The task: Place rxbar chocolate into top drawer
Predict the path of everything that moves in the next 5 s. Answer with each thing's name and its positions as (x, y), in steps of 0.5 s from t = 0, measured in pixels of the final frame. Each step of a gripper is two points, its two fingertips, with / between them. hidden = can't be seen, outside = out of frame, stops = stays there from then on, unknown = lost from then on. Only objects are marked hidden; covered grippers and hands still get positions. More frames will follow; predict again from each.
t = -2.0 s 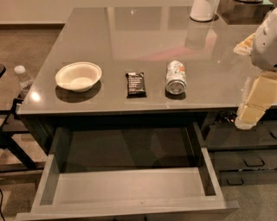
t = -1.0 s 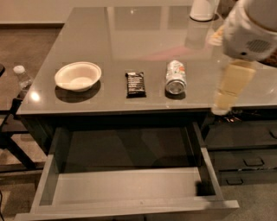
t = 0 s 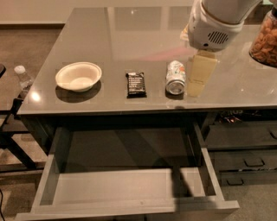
robot gripper: (192, 100)/(183, 37) (172, 96)/(168, 43) (161, 92)/(158, 41) (151, 88)/(148, 40) (149, 89)/(146, 43) (147, 91)/(145, 46) (147, 92)/(145, 49) (143, 97)/(142, 55) (139, 101)/(137, 62) (137, 102)/(135, 64) (136, 103)/(134, 66)

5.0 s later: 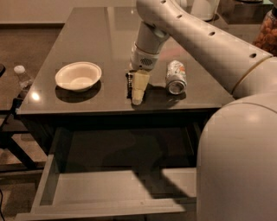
black rxbar chocolate bar: (136, 85) (136, 85) (135, 85) (136, 86) (136, 85) (136, 83) (136, 79) (134, 73) (130, 79) (127, 88) (123, 99)
robot gripper: (136, 103)/(134, 66) (136, 102)/(133, 69) (134, 99)/(131, 74) (134, 98)/(131, 75) (133, 96)/(132, 76) (133, 92)/(132, 77) (133, 88)/(132, 73) (130, 82)/(129, 66) (128, 88)/(125, 71) (124, 97)/(121, 80) (120, 109)/(118, 90)

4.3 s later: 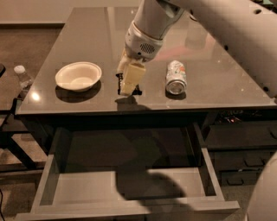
black rxbar chocolate bar: (128, 84) (124, 95) (121, 106) (119, 118) (119, 130) (119, 143) (122, 155) (122, 164) (122, 168) (121, 170) (121, 171)
robot gripper: (125, 94)/(122, 76) (121, 105)/(119, 87) (117, 117)/(115, 97) (114, 129)/(113, 108) (113, 141)/(113, 121) (113, 153)/(113, 133) (114, 164)/(116, 145) (114, 173)/(117, 154) (113, 178)/(118, 159) (113, 178)/(118, 161) (113, 179)/(118, 163)

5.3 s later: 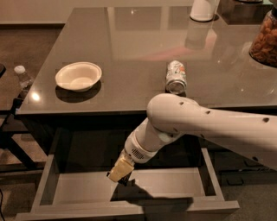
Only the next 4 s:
black rxbar chocolate bar: (121, 172) (121, 173) (122, 174) (119, 174) (118, 174) (117, 175) stops
robot gripper: (113, 179)/(119, 164) (113, 179)/(119, 165) (113, 179)/(119, 166) (111, 179)/(117, 167) (109, 179)/(115, 167) (108, 181)/(114, 169) stops

